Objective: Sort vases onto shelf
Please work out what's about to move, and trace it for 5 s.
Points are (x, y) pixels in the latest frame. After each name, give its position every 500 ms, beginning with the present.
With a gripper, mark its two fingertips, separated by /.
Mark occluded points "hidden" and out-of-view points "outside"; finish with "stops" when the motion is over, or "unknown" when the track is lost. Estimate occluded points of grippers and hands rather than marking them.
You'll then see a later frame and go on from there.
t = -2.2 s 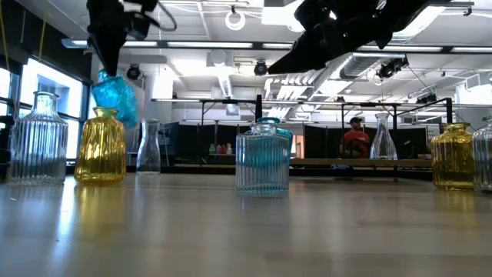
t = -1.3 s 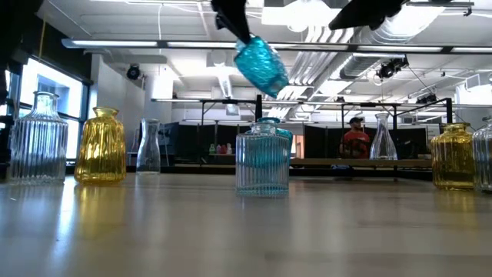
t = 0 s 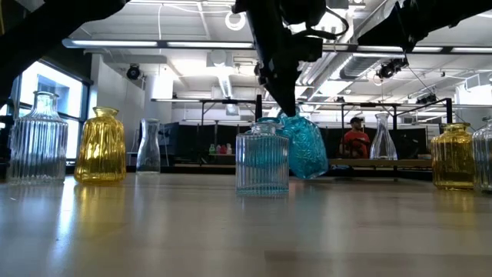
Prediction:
robot's left gripper: (288, 114)/(289, 114) (287, 116)/(288, 116) (289, 115)/(291, 115) (296, 112)/(300, 112) (308, 93)/(313, 91) (337, 61)/(337, 60) (367, 60)/(367, 60) (385, 50)/(385, 49) (362, 43)/(362, 43) (270, 32)/(270, 32) (205, 53)/(205, 53)
robot's right gripper: (358, 42)/(358, 42) (359, 42)/(359, 42) (359, 45)/(359, 45) (360, 47)/(360, 47) (360, 47)/(360, 47) (360, 54)/(360, 58) (357, 52)/(358, 59) (358, 52)/(358, 59) (355, 50)/(356, 57) (316, 63)/(323, 75) (291, 96)/(307, 103)

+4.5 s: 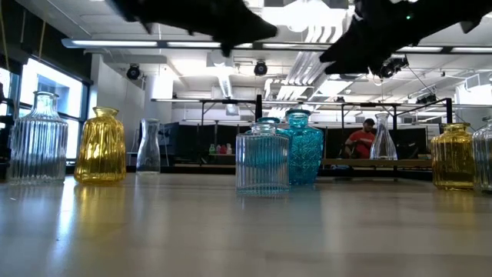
teal embossed glass vase: (300, 147) (300, 147) (300, 147) (299, 141) (310, 122) (337, 113) (343, 126) (348, 136) stops
robot's left gripper: (275, 33)/(275, 33) (207, 52)/(207, 52) (194, 55)/(194, 55) (194, 59)/(194, 59) stops
robot's right gripper: (318, 62)/(324, 73) (292, 92)/(308, 101) (281, 121)/(300, 122) (285, 124)/(295, 126) (303, 84)/(308, 88) (330, 99)/(329, 99) (334, 121)/(339, 121) (339, 121)/(349, 121) (341, 118)/(352, 118) (342, 124)/(354, 124) (340, 125)/(354, 124)

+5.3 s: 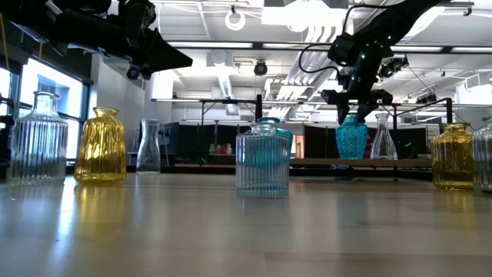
robot's left gripper: (193, 62)/(193, 62) (193, 62)/(193, 62) (193, 62)/(193, 62) (193, 63)/(193, 63) (192, 65)/(192, 65) (192, 65)/(192, 65) (191, 70)/(191, 70) (174, 87)/(177, 86) (149, 104)/(162, 104) (142, 122)/(157, 122) (148, 128)/(160, 130)
robot's right gripper: (341, 124)/(355, 124) (342, 124)/(356, 123) (340, 124)/(358, 123) (332, 104)/(348, 102) (334, 108)/(334, 108) (338, 119)/(338, 119) (300, 88)/(300, 88) (299, 77)/(299, 77) stops

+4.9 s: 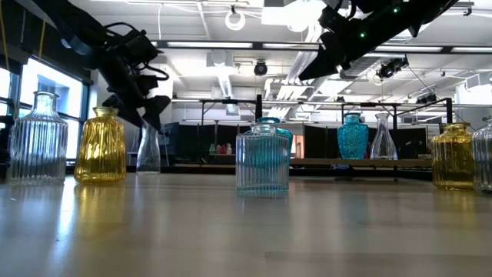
clear smooth carafe vase: (149, 146) (155, 143) (168, 117) (202, 68) (249, 77) (296, 86) (322, 105) (323, 118) (323, 127) stops
robot's left gripper: (146, 127)/(159, 128) (155, 129)/(163, 130) (166, 101)/(173, 99) (194, 39)/(199, 34) (252, 11)/(256, 3) (300, 52)/(305, 45) (315, 87)/(322, 82) (317, 106)/(324, 102) (317, 109)/(327, 105) (307, 48)/(314, 43) (260, 41)/(260, 40)
robot's right gripper: (300, 79)/(300, 79) (300, 79)/(300, 79) (300, 79)/(300, 79) (321, 59)/(321, 59) (346, 41)/(346, 41) (362, 30)/(362, 30) (364, 30)/(364, 30) (364, 30)/(364, 30) (364, 30)/(364, 30) (365, 31)/(365, 31) (340, 65)/(340, 65)

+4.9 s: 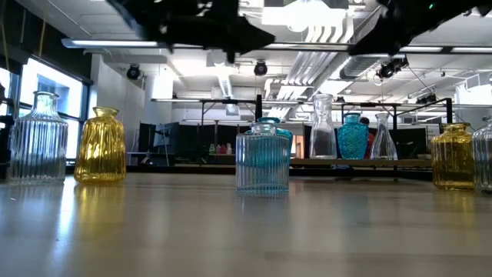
robot's left gripper: (273, 39)/(273, 38) (232, 55)/(232, 55) (230, 61)/(230, 61) (230, 64)/(230, 64) (230, 65)/(230, 65) (229, 68)/(229, 68) (229, 69)/(229, 68) (228, 71)/(228, 71) stops
robot's right gripper: (348, 56)/(348, 56) (322, 103)/(322, 103) (323, 122)/(323, 122) (315, 116)/(315, 116) (324, 118)/(324, 118) (325, 120)/(325, 120) (328, 120)/(328, 120) (331, 123)/(331, 123) (327, 132)/(327, 132) (337, 132)/(337, 132) (335, 131)/(335, 131)

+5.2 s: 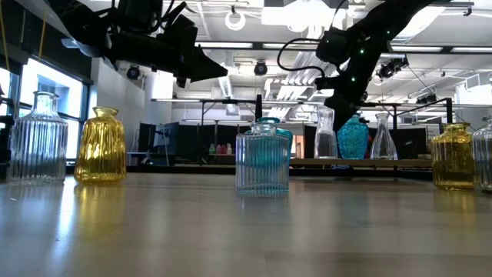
robot's right gripper: (336, 131)/(336, 131) (340, 134)/(340, 134) (345, 137)/(345, 137) (336, 133)/(336, 133) (331, 132)/(331, 132) (322, 132)/(322, 132) (324, 130)/(324, 130) (322, 129)/(322, 129) (320, 128)/(320, 128) (320, 127)/(320, 127) (330, 115)/(330, 115)

